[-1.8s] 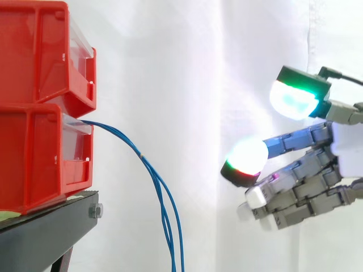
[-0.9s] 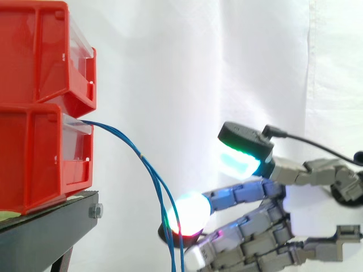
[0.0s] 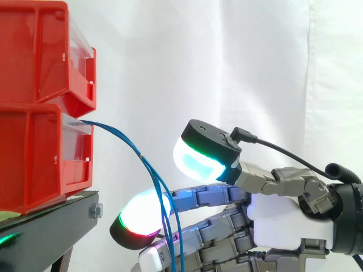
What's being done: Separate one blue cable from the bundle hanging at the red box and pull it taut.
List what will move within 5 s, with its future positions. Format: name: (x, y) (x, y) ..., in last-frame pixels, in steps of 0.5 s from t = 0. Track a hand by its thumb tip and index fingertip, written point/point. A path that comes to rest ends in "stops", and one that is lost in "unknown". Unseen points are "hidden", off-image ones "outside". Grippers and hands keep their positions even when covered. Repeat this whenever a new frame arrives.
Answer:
blue cable with bent end: (153, 175) (154, 175) (162, 172) (167, 172) (171, 171) (174, 170) (178, 169) (183, 169) (185, 169) stops
blue cable with yellow tape: (152, 175) (153, 175) (161, 173) (166, 172) (169, 172) (172, 171) stops
plain blue cable: (156, 173) (156, 173) (162, 172) (165, 173) (168, 172) (168, 172) (168, 172) (167, 173) (168, 172) stops
five-fingered robot hand: (178, 155)/(128, 218) (177, 145)/(126, 213) (174, 143)/(132, 201) (170, 154)/(138, 194) (169, 160)/(143, 189) (170, 159)/(147, 186) (173, 164)/(151, 184) (176, 173)/(154, 184) (178, 161)/(158, 182) (176, 157)/(161, 183) (180, 154)/(163, 183)

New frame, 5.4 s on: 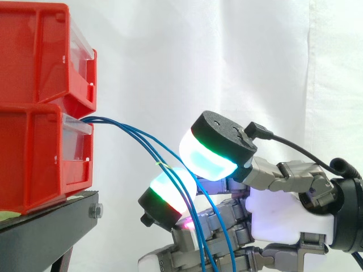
blue cable with bent end: (188, 169) (198, 165) (208, 157) (216, 148) (213, 149) (210, 150) stops
blue cable with yellow tape: (174, 173) (183, 167) (195, 158) (204, 151) (200, 156) (199, 157) (199, 157) (198, 158) (198, 158) (198, 159) (183, 162)
plain blue cable: (168, 173) (157, 173) stops
five-fingered robot hand: (183, 150)/(164, 184) (186, 132)/(174, 178) (190, 124)/(182, 165) (193, 126)/(191, 154) (195, 131)/(190, 156) (195, 123)/(190, 158) (192, 125)/(192, 157) (193, 125)/(192, 158) (193, 125)/(192, 159) (191, 135)/(193, 160) (193, 133)/(190, 159)

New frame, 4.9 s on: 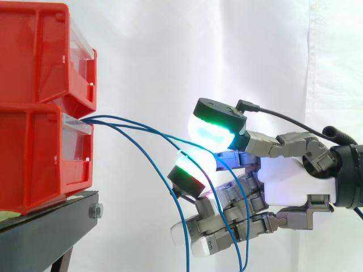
blue cable with bent end: (209, 151) (210, 152) (210, 154) (210, 155) (211, 155) (213, 156) (215, 158) (213, 162) (213, 164) stops
blue cable with yellow tape: (191, 159) (151, 172) stops
five-fingered robot hand: (193, 133)/(190, 159) (193, 134)/(189, 159) (194, 135)/(190, 160) (195, 137)/(192, 162) (196, 138)/(194, 162) (196, 138)/(197, 162) (197, 140)/(198, 164) (197, 145)/(200, 169) (197, 146)/(201, 169) stops

